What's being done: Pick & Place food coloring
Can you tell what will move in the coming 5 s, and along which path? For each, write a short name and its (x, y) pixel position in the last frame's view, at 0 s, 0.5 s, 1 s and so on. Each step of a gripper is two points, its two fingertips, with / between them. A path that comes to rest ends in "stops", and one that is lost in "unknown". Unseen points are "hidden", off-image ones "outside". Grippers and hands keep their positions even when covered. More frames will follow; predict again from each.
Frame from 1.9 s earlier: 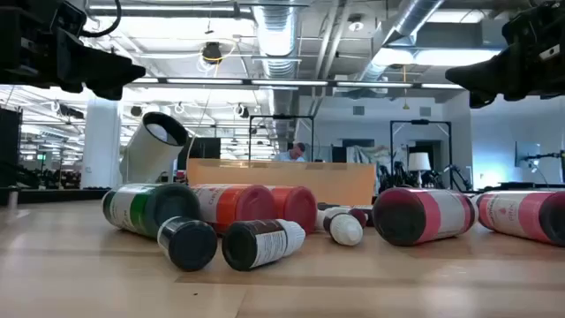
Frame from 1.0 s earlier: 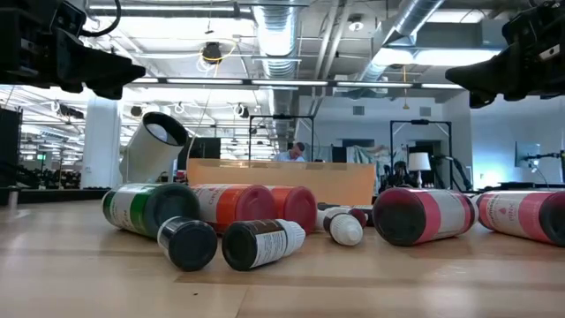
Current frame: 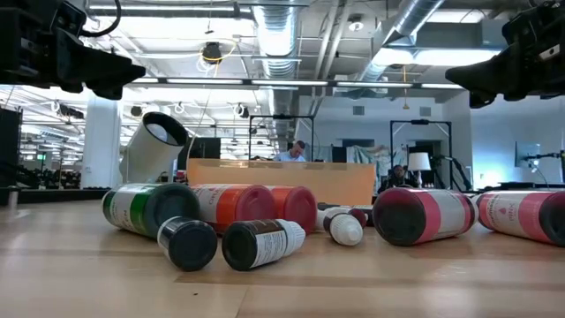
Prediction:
pink food coloring bottle: (524, 216) (524, 216) (524, 216) (524, 216) (524, 216) (524, 216) (524, 216) (524, 216) (529, 215) (535, 214) (540, 213)
robot's right gripper: (446, 76)/(446, 76) (445, 61)/(445, 61) outside (449, 15)/(449, 15) outside outside (399, 55)/(414, 69) (483, 115)/(512, 122) (481, 149)/(514, 150) (494, 177)/(523, 169) (528, 225)/(558, 215)

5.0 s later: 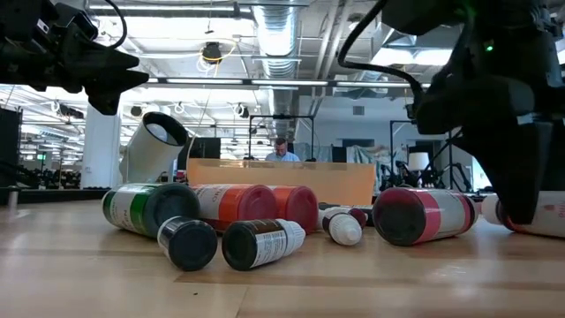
pink food coloring bottle: (540, 213) (540, 214) (544, 214) (536, 210) (444, 115) (364, 81) (324, 109) (280, 116) (293, 105) (308, 110) (300, 128)
robot's left gripper: (147, 79)/(138, 66) (147, 79)/(138, 66) (147, 79)/(138, 66) (147, 79)/(138, 66) (147, 79)/(138, 66) (147, 79)/(139, 66) (147, 79)/(139, 66) (147, 79)/(138, 66) (140, 78)/(128, 62) (148, 97)/(140, 83) (151, 106)/(145, 93)
robot's right gripper: (528, 225)/(558, 215) (537, 241)/(550, 233) (549, 239)/(555, 232) (525, 232)/(531, 226) (428, 133)/(437, 134) (335, 58)/(347, 58) (311, 115)/(324, 114) (263, 112)/(272, 112) (264, 107)/(271, 108) (312, 90)/(315, 95) (286, 135)/(292, 139)

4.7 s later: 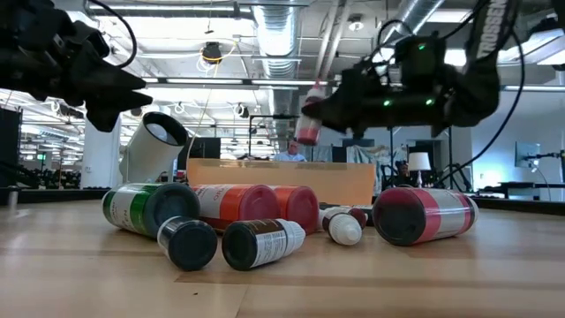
pink food coloring bottle: (311, 117) (292, 136) (281, 149) (280, 153) (280, 150) (279, 145) (279, 142) (283, 147) (287, 155) (291, 160) (296, 165)
robot's right gripper: (299, 113)/(303, 118) (275, 135)/(282, 140) (270, 149)/(278, 152) (272, 155)/(281, 157) (272, 150)/(281, 152) (262, 131)/(270, 134) (268, 144)/(276, 146) (274, 147)/(282, 148) (276, 155)/(285, 156) (279, 158)/(288, 160) (279, 164)/(290, 165)

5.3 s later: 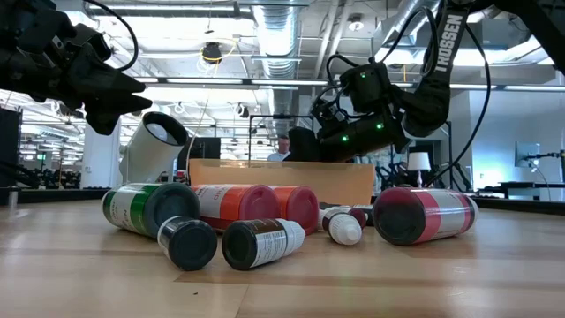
pink food coloring bottle: (297, 165) (295, 166) (293, 166) (291, 167) (294, 170) (296, 170) (299, 170) (307, 169) (318, 168) (335, 152) (338, 158)
robot's right gripper: (283, 163)/(294, 164) (281, 160)/(292, 161) (277, 160)/(284, 159) (280, 160)/(287, 160) (287, 162)/(295, 161) (292, 162)/(300, 160) (294, 161)/(302, 161) (304, 160)/(313, 159) (312, 160)/(321, 160) (324, 151)/(333, 151) (322, 165)/(331, 165)

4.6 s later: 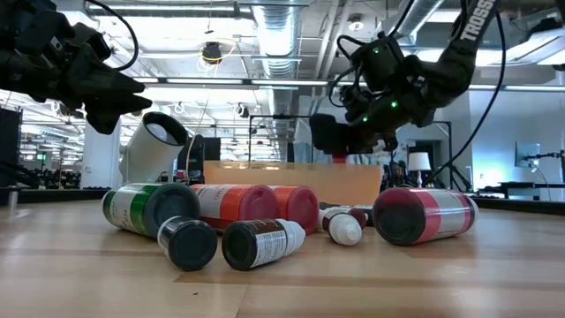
pink food coloring bottle: (338, 148) (339, 160) (339, 172) stops
robot's left gripper: (150, 105)/(143, 93) (150, 106)/(143, 93) (149, 116)/(143, 104) (150, 117)/(143, 106) (150, 117)/(143, 106) (150, 117)/(143, 106) (150, 117)/(143, 106) (150, 117)/(143, 106) (149, 117)/(143, 106) (109, 72)/(80, 52) (76, 53)/(30, 31)
robot's right gripper: (323, 152)/(332, 152) (321, 165)/(330, 165) (320, 164)/(332, 164) (319, 162)/(336, 161) (321, 160)/(336, 159) (317, 129)/(334, 128) (330, 50)/(339, 52) (407, 48)/(397, 67) (434, 131)/(419, 135) (397, 72)/(386, 86) (367, 55)/(360, 69)

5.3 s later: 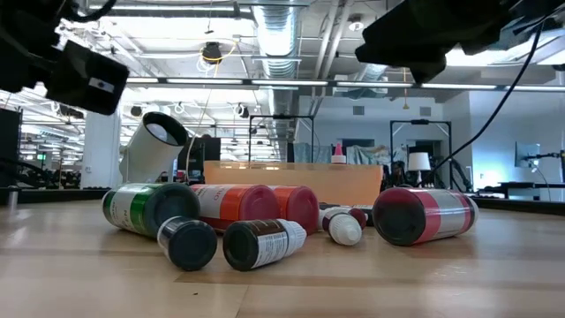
green food coloring bottle: (148, 210) (148, 210) (147, 209) (144, 209) (143, 209) (136, 207) (134, 173) (124, 167) (120, 170) (115, 171) (102, 170)
robot's left gripper: (83, 82)/(32, 64) (134, 171)/(90, 168) (140, 198)/(101, 202) (130, 205)/(89, 208) (121, 224)/(89, 226) (115, 223)/(81, 224) (112, 188)/(81, 186) (106, 167)/(77, 164) (102, 169)/(73, 165) (97, 170)/(68, 167) (86, 164)/(58, 160)
robot's right gripper: (363, 41)/(356, 56) (372, 33)/(363, 50) stops

